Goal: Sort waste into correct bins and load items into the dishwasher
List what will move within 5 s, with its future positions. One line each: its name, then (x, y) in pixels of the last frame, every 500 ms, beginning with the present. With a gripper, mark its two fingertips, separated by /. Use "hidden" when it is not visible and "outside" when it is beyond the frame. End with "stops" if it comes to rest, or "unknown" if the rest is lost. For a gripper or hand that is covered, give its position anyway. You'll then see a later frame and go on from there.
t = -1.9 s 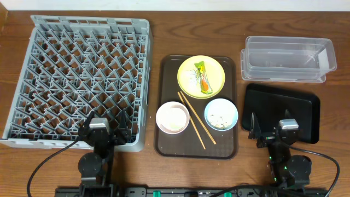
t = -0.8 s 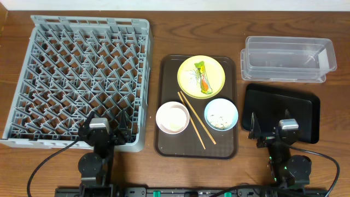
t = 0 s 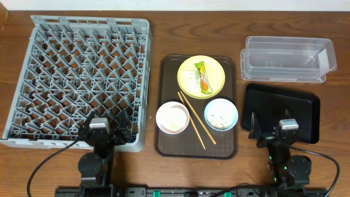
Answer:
green and orange snack wrapper: (203, 77) (203, 77) (203, 77) (203, 77) (203, 77) (205, 76) (211, 73) hidden hidden hidden (274, 65)
robot's left gripper: (96, 112)/(124, 111) (97, 116)/(125, 116) (93, 118)/(122, 116) stops
robot's right gripper: (254, 113)/(284, 111) (254, 113)/(283, 112) (251, 97)/(281, 95) (238, 75)/(265, 72) (207, 66)/(233, 59) (196, 86)/(215, 80) (205, 87)/(208, 86) (224, 63)/(224, 63) (273, 54)/(274, 54) (252, 37)/(266, 45) (192, 70)/(208, 69)

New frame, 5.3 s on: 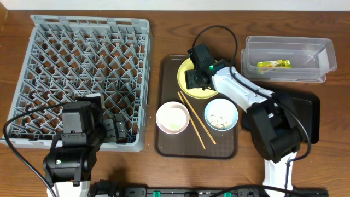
crumpled white tissue: hidden hidden hidden (267, 65) (265, 53) stops
light blue bowl: (221, 114) (221, 114) (221, 114) (221, 114) (221, 114) (221, 114) (221, 114) (221, 114) (237, 104) (253, 100) (262, 104)
rice food scraps: (220, 119) (220, 119) (220, 119) (220, 119) (220, 119) hidden hidden hidden (247, 103) (254, 106) (267, 111)
robot's right gripper: (189, 81)/(202, 80) (203, 74)/(203, 74) (270, 50)/(271, 51) (264, 48)/(279, 58) (216, 92)/(233, 91) (200, 119)/(209, 117) (206, 123)/(208, 122) (208, 120)/(208, 120) (224, 96)/(224, 96) (248, 98)/(248, 98) (261, 97)/(261, 97)

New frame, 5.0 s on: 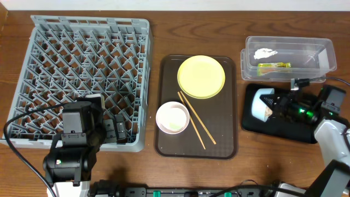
light blue bowl: (262, 104) (270, 100) (281, 100) (290, 100) (264, 90) (242, 76) (220, 62) (202, 72) (199, 77) stops
rice food scraps: (267, 111) (272, 114) (276, 115) (281, 114) stops
white cup: (174, 118) (174, 118) (174, 118) (174, 118) (174, 118) (174, 118) (174, 118) (174, 118) (174, 118) (176, 113) (181, 100)
robot's right gripper: (261, 97)/(261, 97) (275, 93)/(275, 93) (297, 97)/(297, 97) (299, 92)/(299, 92) (269, 82)/(269, 82) (227, 74)/(227, 74) (208, 69)/(208, 69) (189, 82)/(190, 82) (191, 85)/(199, 81) (178, 111)/(183, 108) (182, 115)/(182, 115)

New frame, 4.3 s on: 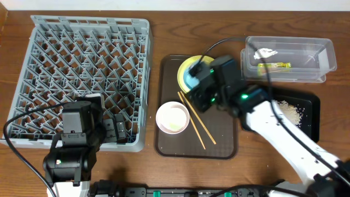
white cup: (174, 118) (179, 105) (184, 92) (189, 79) (189, 82) (190, 85) (193, 88) (173, 83) (132, 94) (106, 108) (108, 114)
robot's left gripper: (93, 119)/(123, 117) (93, 119)/(123, 117) (106, 110)/(134, 109) (148, 84)/(163, 90) (180, 79)/(186, 93) (190, 79)/(194, 92) (192, 81)/(195, 93) (169, 78)/(177, 86) (116, 91)/(131, 89) (93, 114)/(110, 107) (95, 118)/(117, 109)
robot's right gripper: (184, 99)/(192, 94) (180, 117)/(180, 117) (198, 84)/(198, 84) (195, 75)/(195, 75) (191, 79)/(191, 79) (190, 82)/(190, 82) (189, 83)/(190, 82) (203, 81)/(208, 81) (227, 87)/(236, 88) (237, 88)/(248, 88) (238, 91)/(249, 90)

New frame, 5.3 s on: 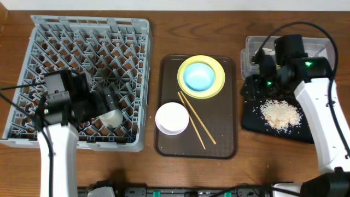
pale pink bowl: (172, 118) (172, 118) (173, 117) (174, 112) (175, 107) (172, 93) (146, 74) (123, 74) (116, 77) (111, 82) (108, 88)
robot's left gripper: (94, 103)/(118, 95) (156, 96)/(181, 105) (180, 118)/(201, 131) (187, 127)/(191, 130) (192, 119)/(193, 120) (180, 96)/(181, 96) (151, 69)/(152, 69) (119, 65)/(119, 65) (113, 69)/(113, 69) (103, 72)/(104, 71) (91, 78)/(95, 69)
robot's right gripper: (244, 93)/(256, 93) (263, 88)/(289, 92) (262, 88)/(290, 92) (263, 88)/(290, 92) (263, 88)/(290, 92) (263, 89)/(290, 93) stops

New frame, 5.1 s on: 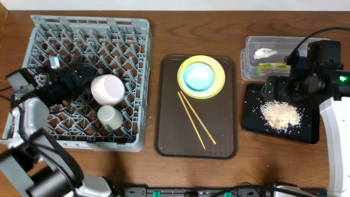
light blue bowl: (199, 77) (199, 77) (199, 77) (198, 77) (195, 77) (193, 77) (186, 76) (174, 65) (151, 58) (128, 50) (119, 52)
yellow plate: (201, 77) (201, 77) (201, 77) (201, 77) (200, 77) (200, 77) (196, 78) stops
robot's left gripper: (88, 76)/(93, 67) (112, 62)/(131, 58) (158, 44)/(186, 48) (193, 67)/(215, 76) (205, 77)/(222, 85) (210, 84)/(212, 85) (202, 82)/(202, 83) (193, 65)/(194, 65) (150, 41)/(151, 41) (132, 42)/(132, 42) (118, 43)/(118, 42)
robot's right gripper: (263, 91)/(291, 95) (268, 92)/(298, 99) (270, 94)/(301, 101) stops

